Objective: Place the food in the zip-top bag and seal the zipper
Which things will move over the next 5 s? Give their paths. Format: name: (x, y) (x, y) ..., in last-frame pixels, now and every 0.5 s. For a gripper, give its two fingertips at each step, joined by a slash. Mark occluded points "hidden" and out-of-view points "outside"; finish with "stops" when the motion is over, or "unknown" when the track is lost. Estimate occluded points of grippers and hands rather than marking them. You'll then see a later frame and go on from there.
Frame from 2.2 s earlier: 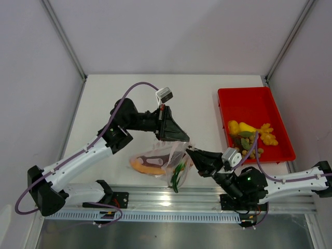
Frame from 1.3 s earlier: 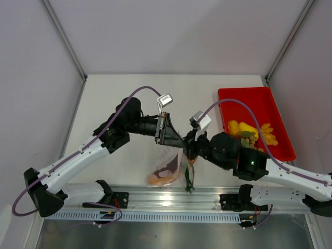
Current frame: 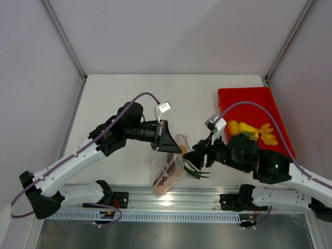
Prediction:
clear zip-top bag: (170, 163) (172, 162) (172, 163) (172, 164) (174, 164) (173, 164) (172, 164) (169, 163) (166, 163) (162, 161) (158, 158)
brown and orange meat slab: (168, 177) (167, 176) (166, 177) (166, 177) (168, 178) (167, 177) (165, 177) (164, 175) (164, 175) (160, 171) (155, 167)
carrot with green stalks: (189, 163) (189, 161) (189, 163) (189, 165) (190, 165) (189, 165) (188, 163) (186, 161) (184, 159) (181, 156) (179, 153)
longan bunch with leaves: (247, 145) (247, 145) (247, 145) (247, 145) (247, 144) (245, 138) (236, 116) (206, 117) (186, 147) (183, 151) (185, 149)
bright yellow mango: (248, 130) hidden hidden hidden hidden hidden (242, 120) hidden (242, 120) stops
robot's left gripper: (181, 152)/(181, 152) (181, 150)/(181, 150) (181, 150)/(181, 150) (181, 152)/(181, 152) (182, 151)/(182, 151) (181, 152)/(181, 152) (180, 149)/(180, 149) (180, 147)/(180, 147) (179, 145)/(179, 145) (179, 146)/(179, 146) (176, 150)/(176, 150)
robot's right gripper: (184, 154)/(192, 147) (220, 125)/(238, 128) (228, 132)/(241, 142) (236, 130)/(243, 145) (236, 134)/(241, 147) (235, 138)/(235, 139) (239, 121)/(239, 121) (201, 135)/(201, 135) (192, 165)/(192, 165) (189, 164)/(190, 164) (195, 156)/(196, 156)

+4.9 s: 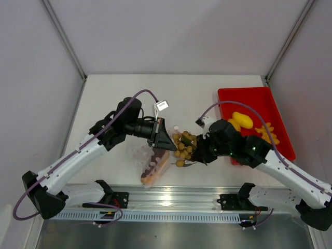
clear zip-top bag: (158, 158) (157, 161) (152, 165) (150, 166) (143, 184) (156, 180) (157, 175) (155, 160) (155, 163) (157, 168) (164, 167)
brown and orange meat slab: (155, 166) (156, 169) (152, 170) (152, 171) (141, 185) (155, 190) (153, 189) (151, 171) (154, 174) (157, 178) (166, 178)
carrot with green stalks: (179, 152) (180, 155) (175, 153) (175, 154) (165, 166) (175, 169) (177, 172) (177, 165) (178, 166) (179, 167) (184, 167)
longan bunch with leaves: (185, 148) (183, 151) (181, 147) (181, 146) (165, 161) (172, 163) (168, 166) (167, 158) (166, 160) (167, 164) (173, 166)
robot's left gripper: (177, 150)/(177, 150) (176, 151)/(176, 151) (176, 156)/(176, 156) (178, 154)/(178, 154) (182, 153)/(182, 153) (177, 152)/(177, 152) (174, 152)/(174, 152) (174, 156)/(174, 156) (176, 160)/(176, 160) (180, 156)/(180, 156) (182, 156)/(182, 156)
robot's right gripper: (194, 157)/(194, 157) (188, 160)/(188, 160) (183, 156)/(183, 156) (182, 153)/(182, 153) (174, 171)/(174, 171) (183, 175)/(183, 175) (179, 181)/(179, 181) (172, 168)/(173, 168) (170, 157)/(170, 157) (172, 158)/(172, 158) (169, 157)/(174, 156)

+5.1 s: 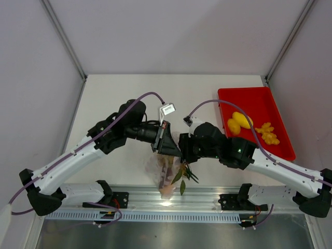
clear zip-top bag: (165, 167) (151, 174) (154, 174) (157, 172) (169, 167) (167, 164) (165, 165) (164, 166) (168, 164) (178, 161) (181, 161)
brown and orange meat slab: (167, 178) (152, 186) (156, 185) (157, 183) (166, 181) (162, 177) (161, 178) (159, 179) (163, 179) (172, 178) (176, 178)
carrot with green stalks: (184, 167) (176, 171) (176, 172) (176, 173) (181, 169) (182, 164) (182, 166) (181, 167) (182, 167) (185, 165) (186, 166)
longan bunch with leaves: (174, 167) (162, 167) (164, 168) (165, 167) (174, 164) (175, 162) (174, 163) (173, 164) (175, 163) (178, 161) (180, 161)
robot's left gripper: (182, 155)/(182, 155) (181, 155)/(181, 155) (179, 154)/(179, 154) (176, 156)/(176, 156) (174, 149)/(174, 149) (175, 146)/(175, 146) (176, 149)/(176, 149) (176, 149)/(176, 149) (173, 150)/(173, 150) (170, 150)/(170, 150) (171, 154)/(171, 154)
robot's right gripper: (171, 158)/(173, 158) (162, 164)/(162, 164) (166, 163)/(166, 163) (161, 166)/(166, 166) (171, 162)/(185, 160) (187, 155)/(197, 153) (182, 147)/(192, 144) (175, 149)/(185, 145) (180, 147)/(183, 146) (182, 142)/(185, 141) (182, 144)/(185, 143)

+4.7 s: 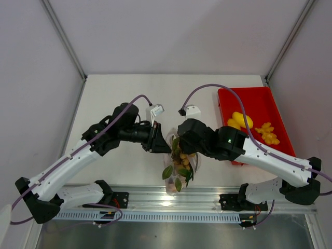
clear zip-top bag: (181, 160) (182, 161) (163, 161) (164, 161) (162, 161) (160, 161) (161, 161) (169, 158) (181, 153) (186, 152) (185, 149)
brown and orange meat slab: (175, 177) (176, 178) (156, 173) (157, 173) (157, 172) (157, 172) (159, 172) (166, 173) (185, 167) (192, 168) (191, 166)
carrot with green stalks: (186, 165) (186, 167) (181, 166) (180, 167) (182, 165) (183, 161) (184, 158) (185, 152) (187, 149) (187, 147) (186, 143)
longan bunch with leaves: (179, 160) (181, 162) (174, 160) (174, 159) (173, 159) (173, 158) (174, 156) (179, 150) (182, 146) (183, 143) (182, 138)
robot's left gripper: (169, 150)/(171, 151) (171, 152)/(171, 152) (174, 149)/(174, 149) (174, 149)/(174, 149) (174, 149)/(174, 149) (174, 149)/(174, 149) (174, 150)/(174, 150) (173, 150)/(173, 150) (169, 155)/(169, 155) (170, 149)/(170, 149) (172, 141)/(172, 141)
robot's right gripper: (181, 144)/(184, 143) (179, 144)/(190, 141) (195, 155)/(204, 152) (184, 166)/(189, 165) (182, 167)/(188, 166) (187, 158)/(188, 158) (183, 152)/(186, 151) (191, 147)/(191, 147) (195, 136)/(195, 136) (187, 139)/(187, 139) (189, 132)/(189, 132)

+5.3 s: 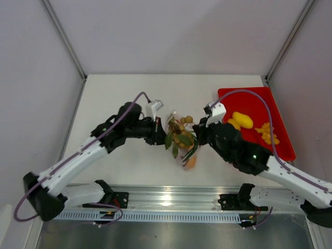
clear zip-top bag: (183, 140) (183, 138) (182, 134) (181, 111) (179, 126) (178, 136) (175, 145) (177, 144) (177, 145) stops
brown and orange meat slab: (189, 157) (191, 159) (184, 154) (182, 125) (179, 149) (171, 160) (164, 167) (167, 165) (167, 166) stops
carrot with green stalks: (185, 142) (184, 137) (184, 131) (179, 109) (176, 124) (176, 137) (176, 145) (177, 141) (178, 142) stops
longan bunch with leaves: (181, 134) (179, 129) (181, 128) (183, 119) (179, 137) (174, 148) (171, 155) (173, 155) (173, 156) stops
robot's left gripper: (171, 142)/(171, 142) (171, 131)/(171, 131) (171, 129)/(171, 129) (173, 115)/(173, 115) (168, 121)/(168, 121) (171, 129)/(171, 129) (173, 132)/(173, 132) (174, 133)/(174, 133) (175, 135)/(175, 135) stops
robot's right gripper: (193, 126)/(193, 126) (190, 119)/(190, 119) (197, 119)/(197, 119) (195, 96)/(195, 96) (192, 103)/(192, 103) (191, 119)/(201, 117) (223, 109)/(240, 113) (233, 126)/(247, 136) (230, 124)/(244, 133) (229, 126)/(239, 134) (236, 122)/(239, 124)

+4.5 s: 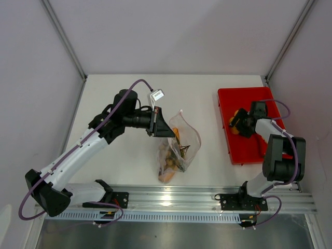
brown and orange meat slab: (167, 168) (166, 169) (166, 171) (166, 172) stops
carrot with green stalks: (178, 143) (178, 144) (177, 146) (177, 147) stops
small golden-yellow fruit: (235, 126) (234, 121) (233, 118) (232, 117) (232, 114) (234, 111) (236, 114) (237, 116) (237, 116) (235, 112) (231, 104)
robot's right gripper: (229, 126)/(239, 133) (237, 121)/(240, 123) (233, 113)/(244, 123) (229, 112)/(237, 124) (228, 111)/(235, 122) (234, 99)/(241, 106) (214, 104)/(223, 106) (227, 111)/(241, 118) (228, 109)/(242, 115) (230, 114)/(242, 117) (226, 99)/(237, 103)

